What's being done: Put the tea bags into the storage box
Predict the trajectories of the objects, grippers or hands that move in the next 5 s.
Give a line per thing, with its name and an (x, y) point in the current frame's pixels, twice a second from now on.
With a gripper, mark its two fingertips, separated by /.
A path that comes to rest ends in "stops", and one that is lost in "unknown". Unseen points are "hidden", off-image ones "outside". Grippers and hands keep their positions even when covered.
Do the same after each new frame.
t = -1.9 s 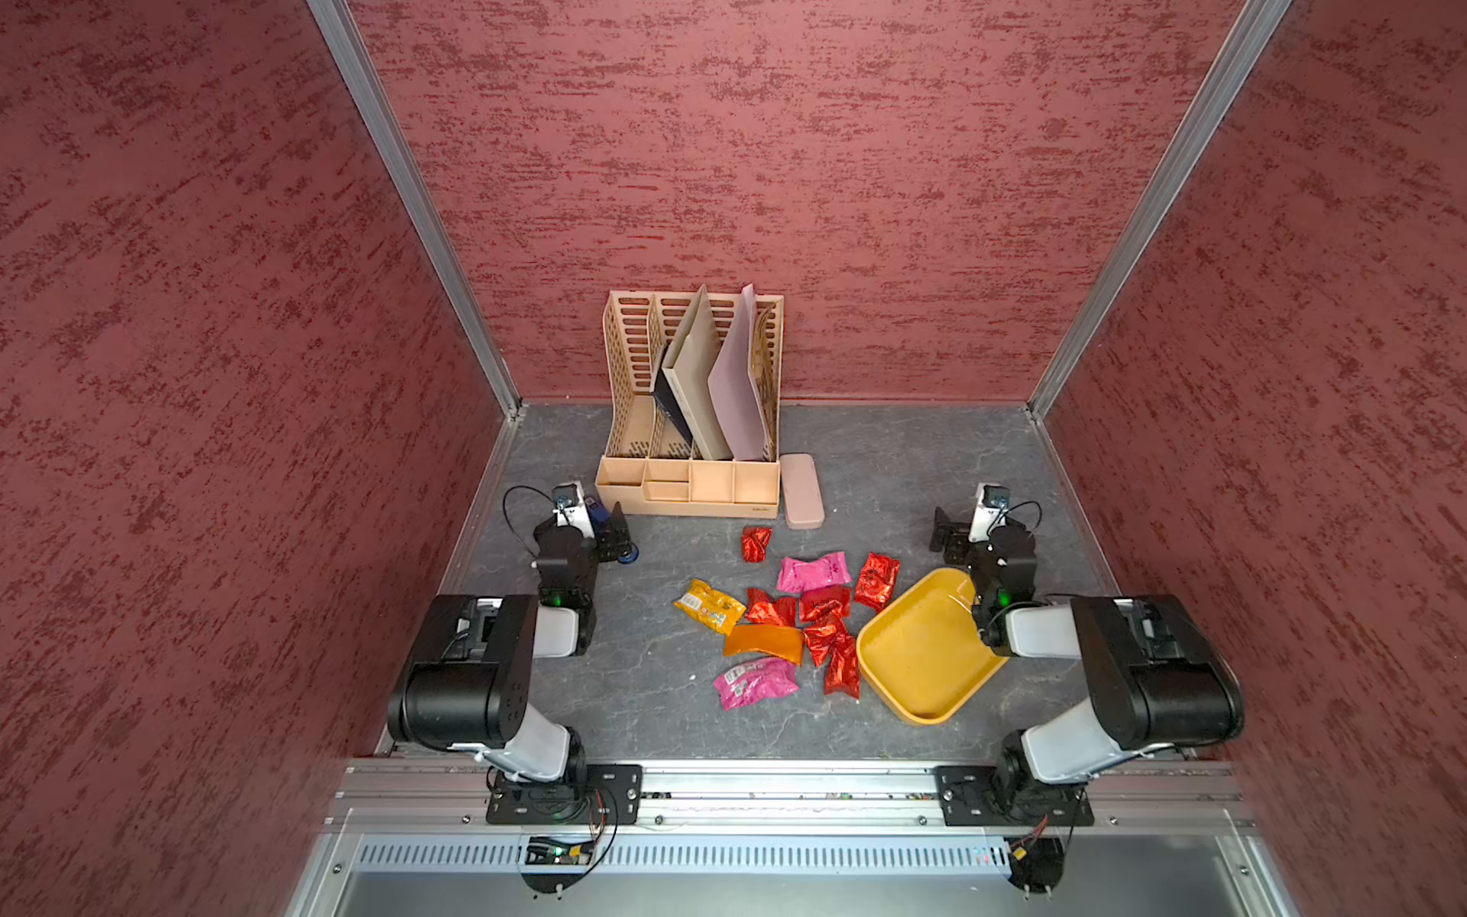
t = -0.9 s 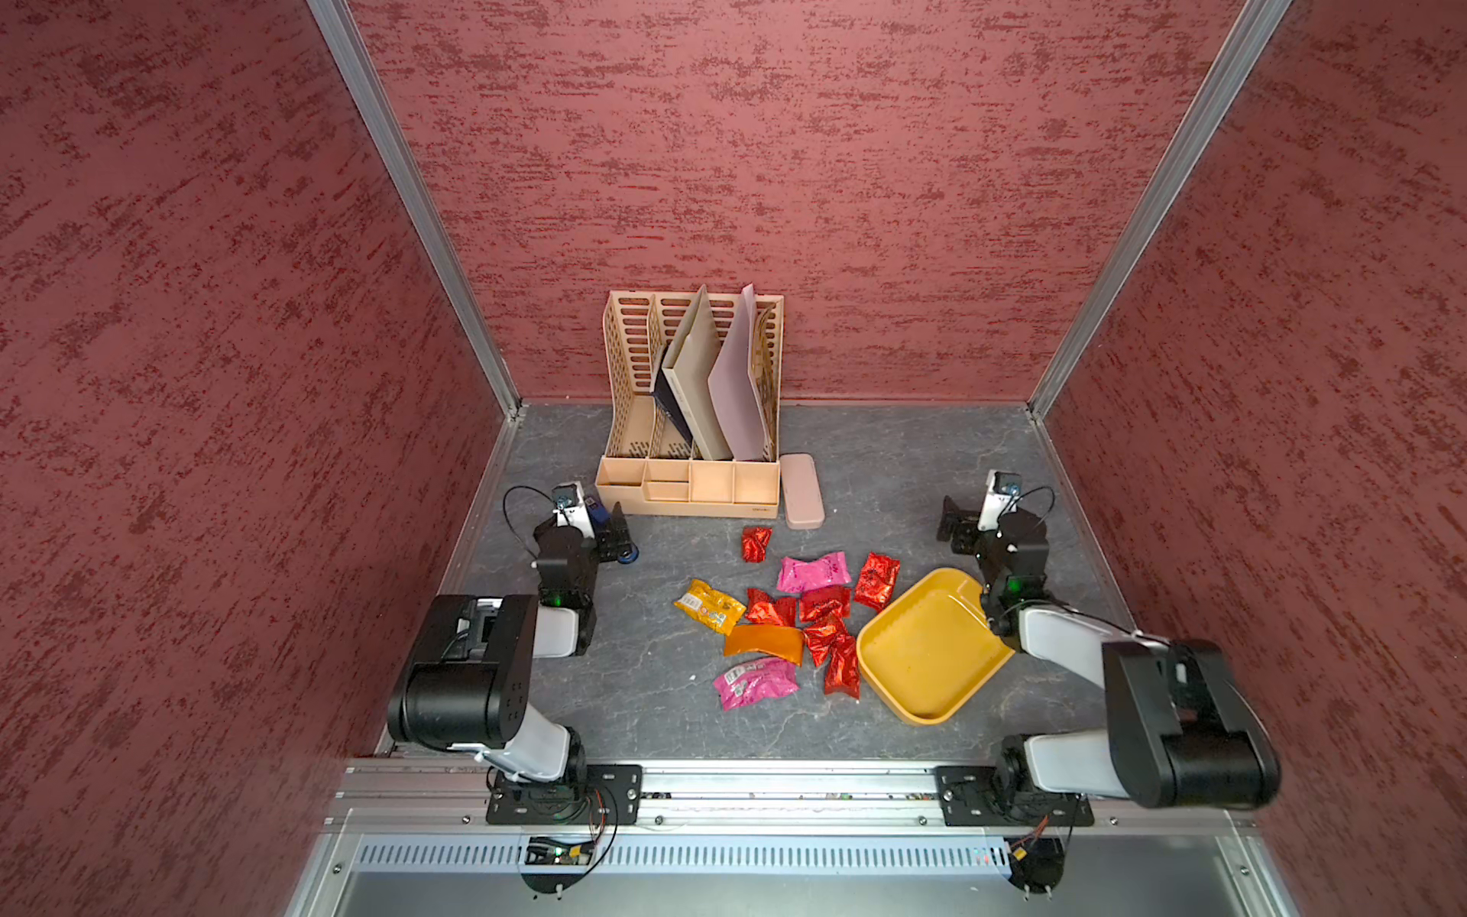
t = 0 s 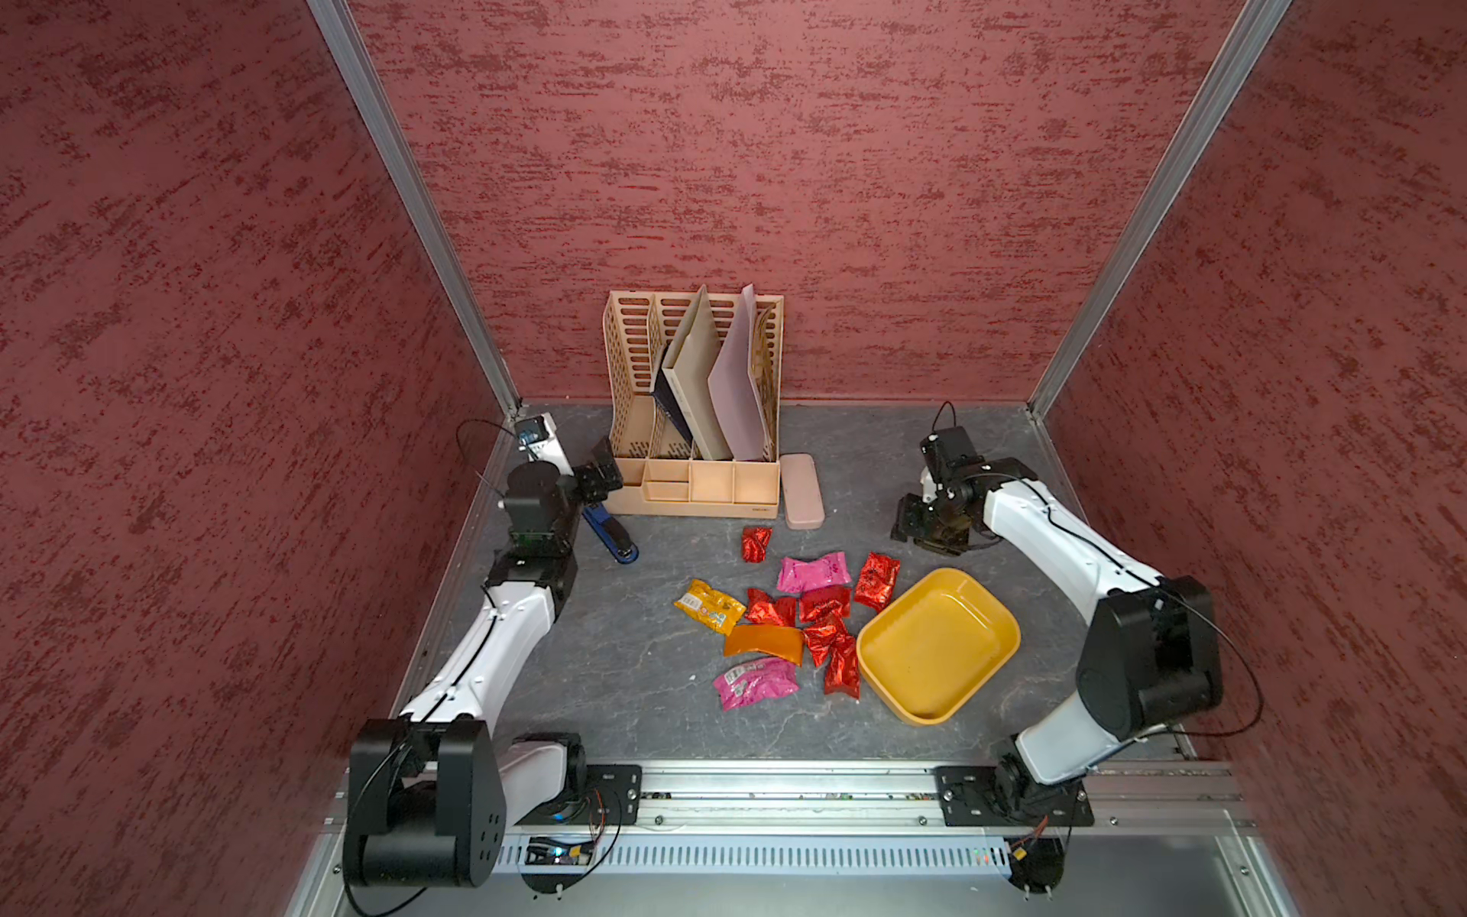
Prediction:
robot's left gripper: (548, 453)/(606, 439) (594, 511)/(637, 481) (605, 538)/(644, 500) (626, 550)/(661, 506) (653, 570)/(698, 531) (663, 595)/(713, 557) (661, 609)/(713, 572) (655, 600)/(705, 563) (659, 596)/(710, 563) (665, 598)/(715, 568) (642, 608)/(693, 575)
robot's right gripper: (893, 534)/(923, 544) (866, 554)/(891, 562) (871, 545)/(871, 545) (864, 553)/(876, 557) (856, 554)/(869, 558) (853, 552)/(882, 557) (854, 570)/(883, 574) (865, 561)/(865, 561) (861, 557)/(862, 557) (848, 576)/(871, 576) (821, 578)/(849, 570)

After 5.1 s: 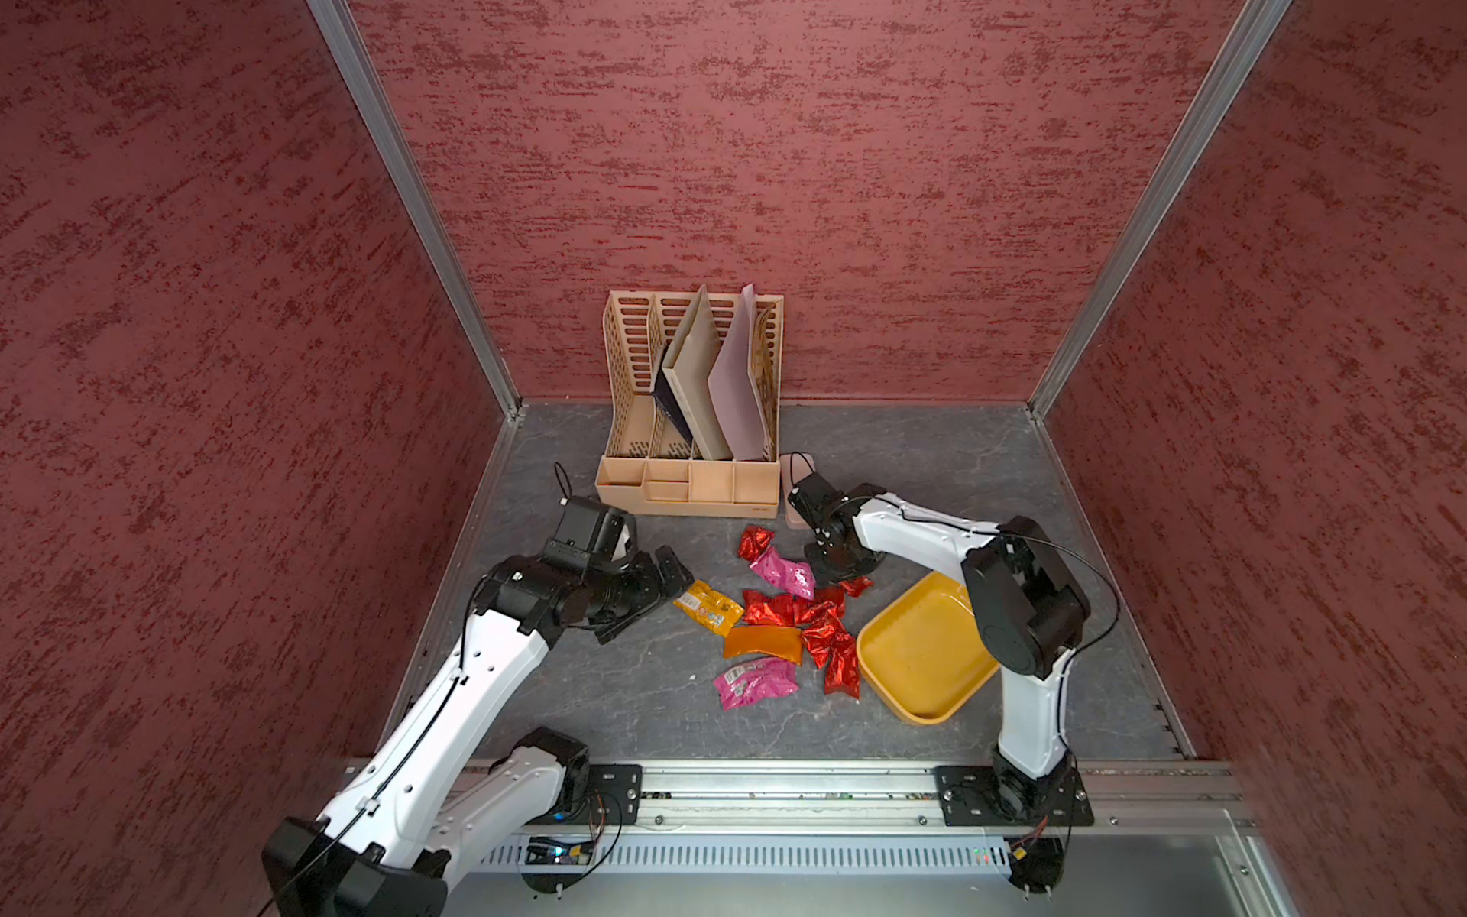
red tea bag: (846, 582) (846, 571) (912, 585) (954, 663) stops
pink tea bag: (784, 573) (784, 573) (786, 573) (786, 573) (786, 573) (783, 573) (771, 565) (778, 558) (875, 586) (954, 635) hidden
robot's left gripper: (640, 613)/(691, 579) (639, 617)/(690, 582) (669, 603)/(718, 572) (680, 597)/(729, 569) (679, 593)/(728, 566) (670, 600)/(718, 571) (653, 627)/(702, 594) (651, 632)/(700, 598) (675, 610)/(722, 579) (711, 600)/(758, 574) (718, 588)/(765, 563)
robot's right gripper: (822, 577)/(849, 569) (842, 558)/(846, 557) (905, 564)/(909, 565) (952, 649)/(959, 650) (912, 611)/(949, 616) (801, 573)/(835, 585) (783, 571)/(798, 575) (794, 573)/(795, 573) (889, 594)/(890, 595) (995, 680)/(996, 681) (970, 668)/(985, 682)

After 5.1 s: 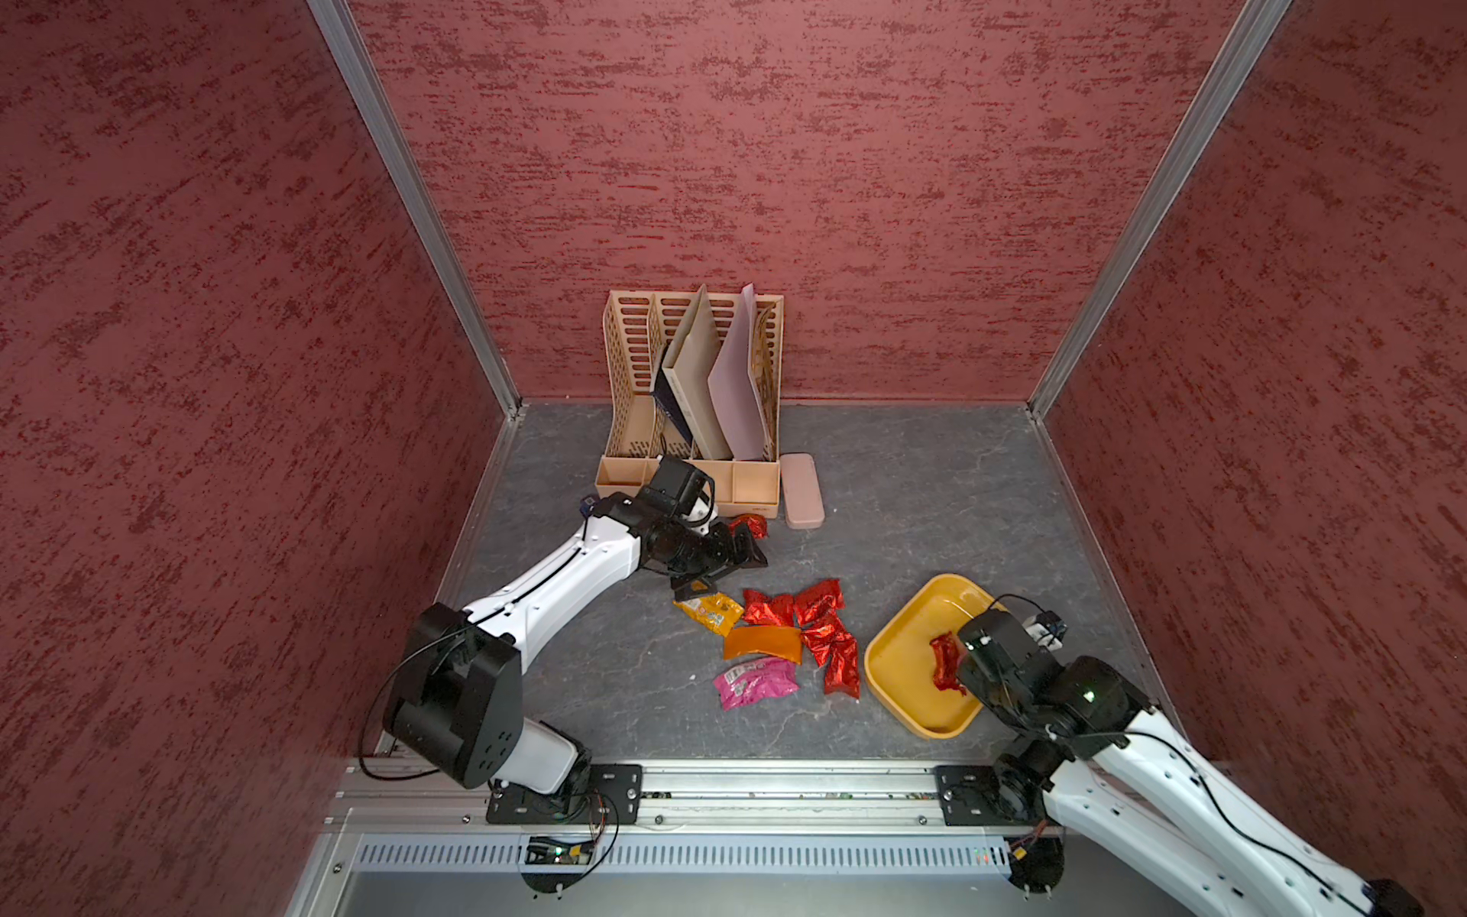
red tea bag: (818, 601) (818, 601) (818, 602) (814, 607) (812, 600) (820, 575) (881, 594) (937, 637) (936, 648) (918, 621) (917, 619)
robot's left gripper: (718, 588)/(765, 563) (695, 580)/(740, 551) (670, 596)/(715, 565) (663, 608)/(709, 577) (658, 610)/(705, 580) (655, 619)/(702, 588) (661, 615)/(707, 584) (678, 600)/(723, 570) (674, 609)/(721, 580) (701, 562)/(731, 546) (720, 544)/(743, 529)
robot's right gripper: (964, 662)/(989, 684) (931, 619)/(970, 641) (824, 580)/(858, 592) (801, 597)/(842, 611) (800, 590)/(817, 597) (811, 568)/(815, 569) (881, 590)/(885, 591) (938, 634)/(942, 636) (912, 621)/(938, 633) (912, 591)/(950, 611) (910, 597)/(947, 620)

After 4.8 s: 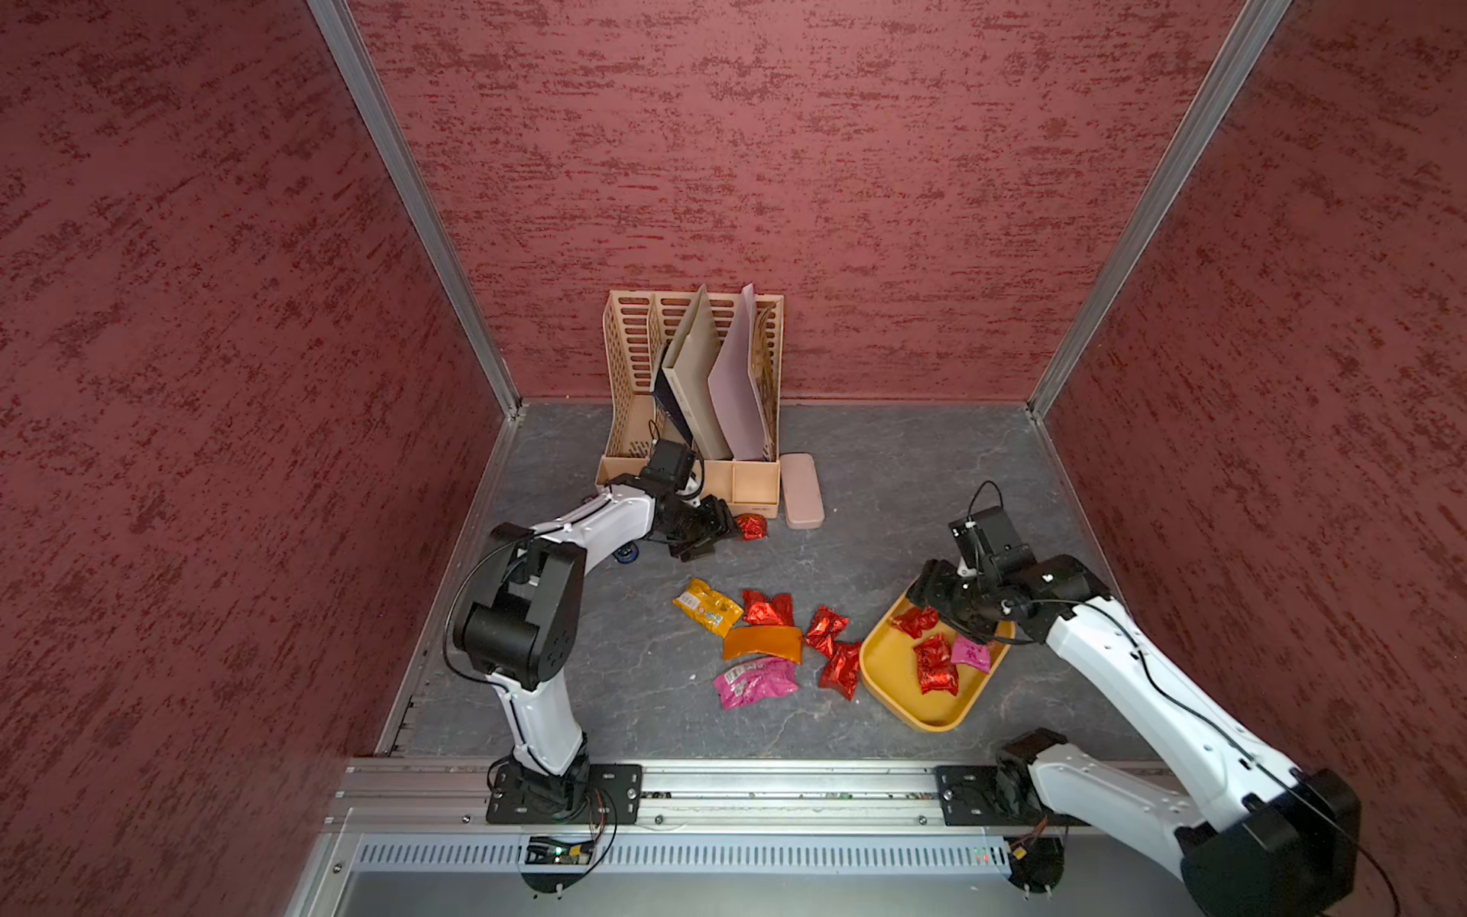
small red tea bag: (747, 527) (747, 525) (749, 525) (752, 525) (751, 526) (747, 531) (758, 539) (838, 580) (931, 619) (961, 630) (949, 629)
robot's left gripper: (715, 548)/(741, 533) (730, 541)/(744, 532) (743, 540)/(743, 540) (723, 547)/(749, 527) (734, 533)/(753, 511) (742, 524)/(747, 518) (735, 541)/(741, 535) (828, 571)/(837, 570) (918, 605)/(930, 607) (950, 625)/(962, 628) (919, 597)/(954, 600)
robot's right gripper: (909, 594)/(945, 617) (909, 589)/(947, 610) (910, 593)/(950, 614) (909, 592)/(948, 613) (909, 596)/(947, 618) (909, 598)/(947, 619) (910, 595)/(947, 617) (938, 583)/(982, 607) (986, 571)/(1033, 600) stops

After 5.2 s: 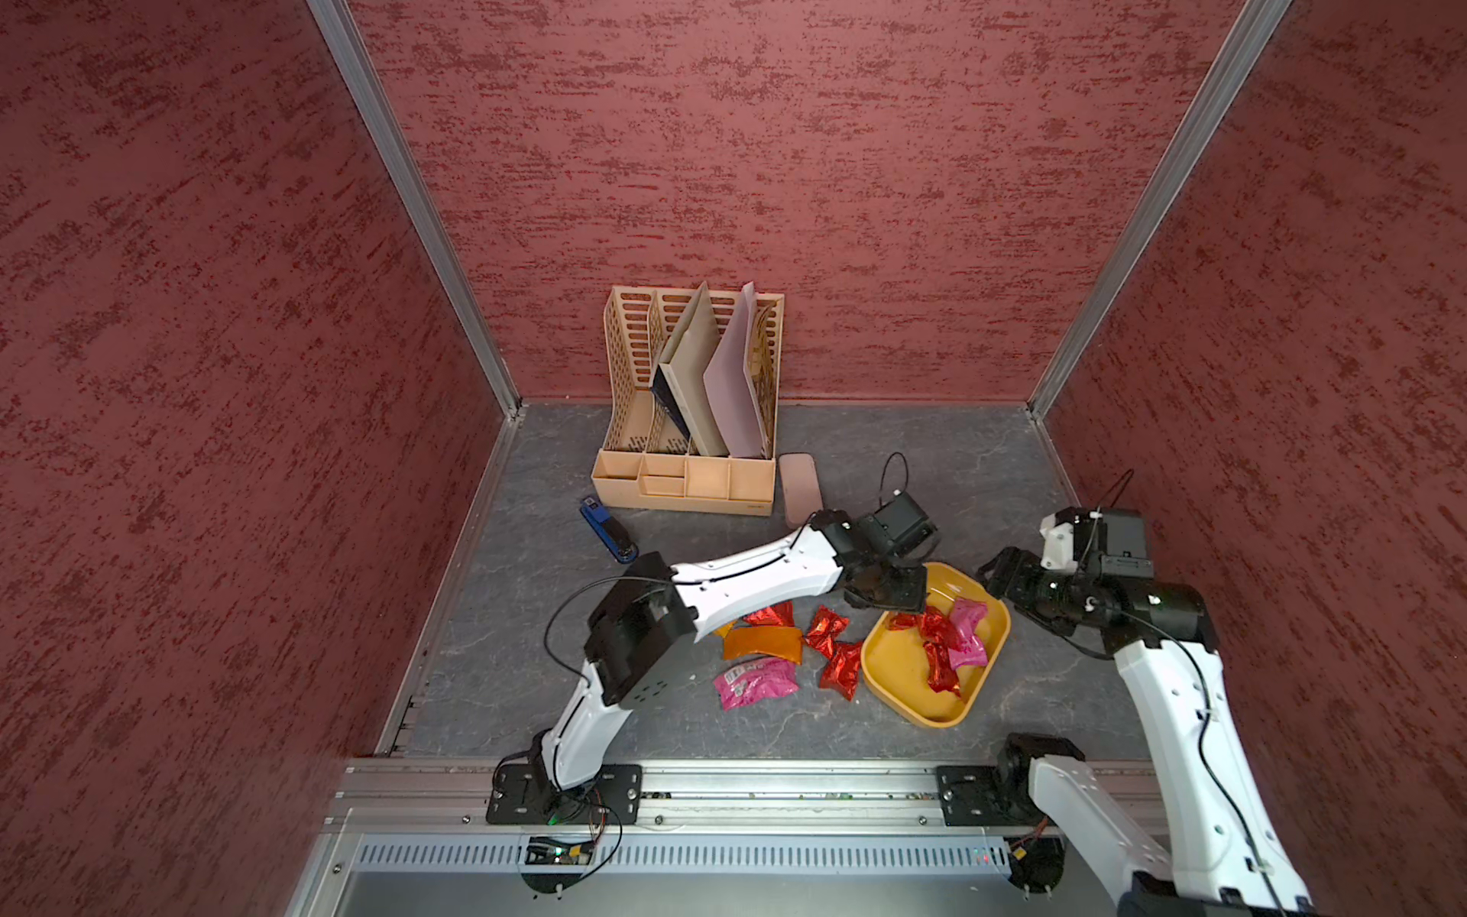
red tea bag: (841, 667) (841, 667) hidden hidden (839, 675) (837, 676) (832, 676) hidden (908, 634) (905, 656) (905, 655)
robot's left gripper: (885, 597)/(923, 600) (750, 593)/(786, 586) (677, 632)/(711, 619) (658, 654)/(693, 639) (654, 663)/(689, 646) (653, 662)/(687, 645) (664, 660)/(697, 644) (670, 650)/(703, 634) (670, 642)/(703, 625) (666, 647)/(699, 629) (666, 667)/(698, 648)
robot's right gripper: (977, 573)/(1013, 596) (894, 643)/(925, 650) (809, 669)/(846, 674) (819, 681)/(853, 688) (815, 664)/(860, 675) (825, 671)/(845, 674) (821, 668)/(840, 671) (904, 617)/(922, 626) (896, 626)/(912, 635) (898, 620)/(936, 643) (825, 626)/(859, 635)

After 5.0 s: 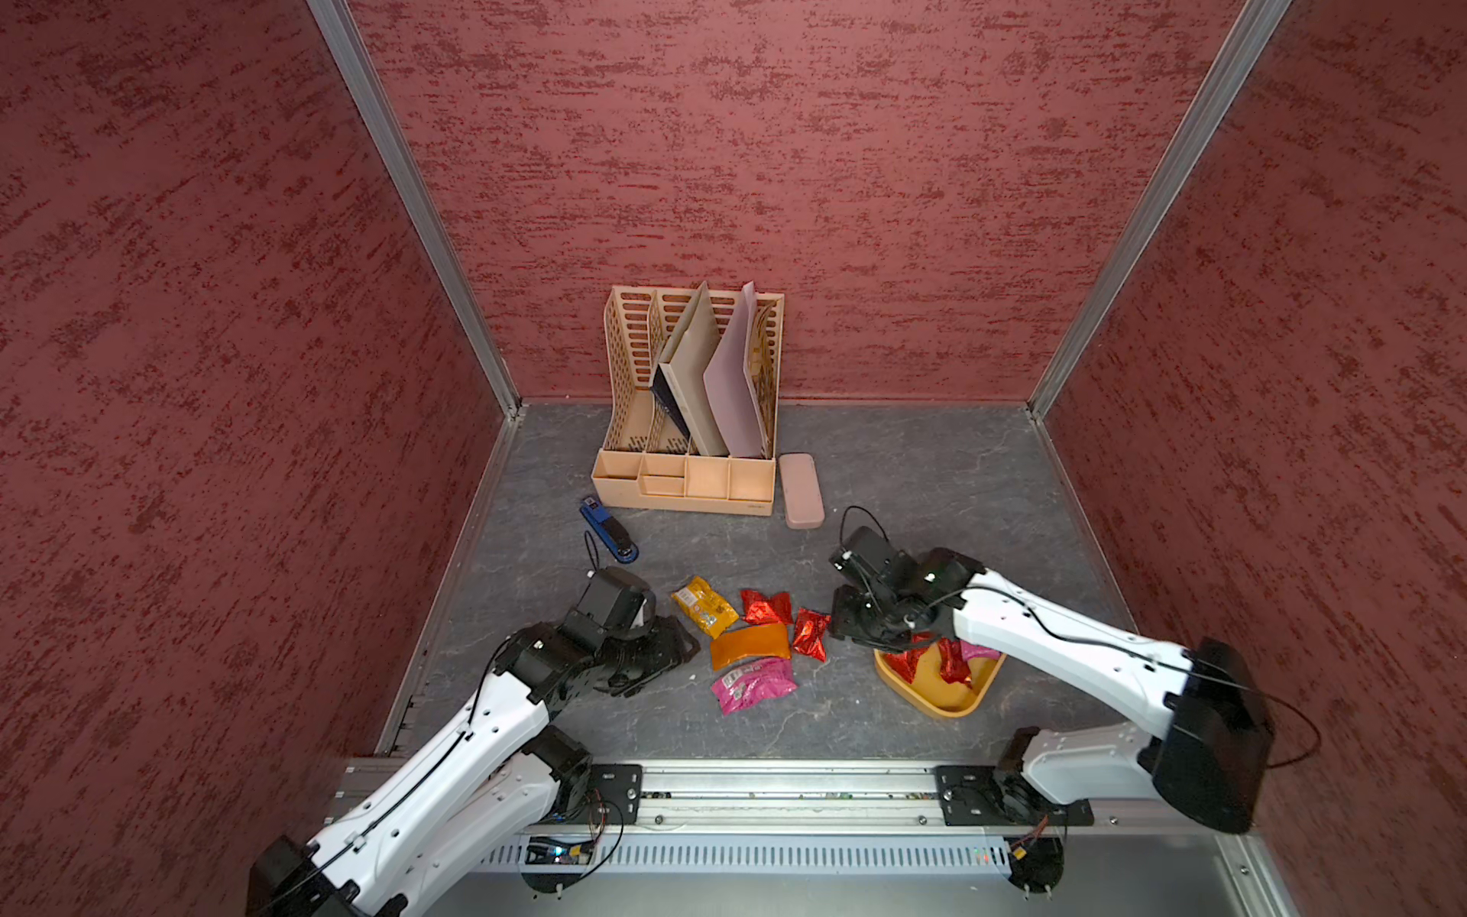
red tea bag: (809, 635) (808, 635) (811, 631) (823, 621) (906, 625) (926, 660) (922, 671) stops
robot's left gripper: (665, 667)/(698, 648) (662, 676)/(694, 655) (659, 680)/(691, 659) (662, 682)/(693, 662) (669, 679)/(701, 660) (669, 678)/(701, 659) (668, 686)/(699, 665) (668, 701)/(699, 678) (659, 708)/(688, 684) stops
robot's right gripper: (830, 626)/(864, 635) (803, 626)/(816, 628) (803, 628)/(813, 629) (831, 615)/(832, 615) (928, 629)/(929, 629) (925, 642)/(934, 645) (888, 630)/(925, 639) (754, 681)/(802, 688) (726, 683)/(773, 693) (737, 685)/(757, 689) (756, 684)/(767, 685)

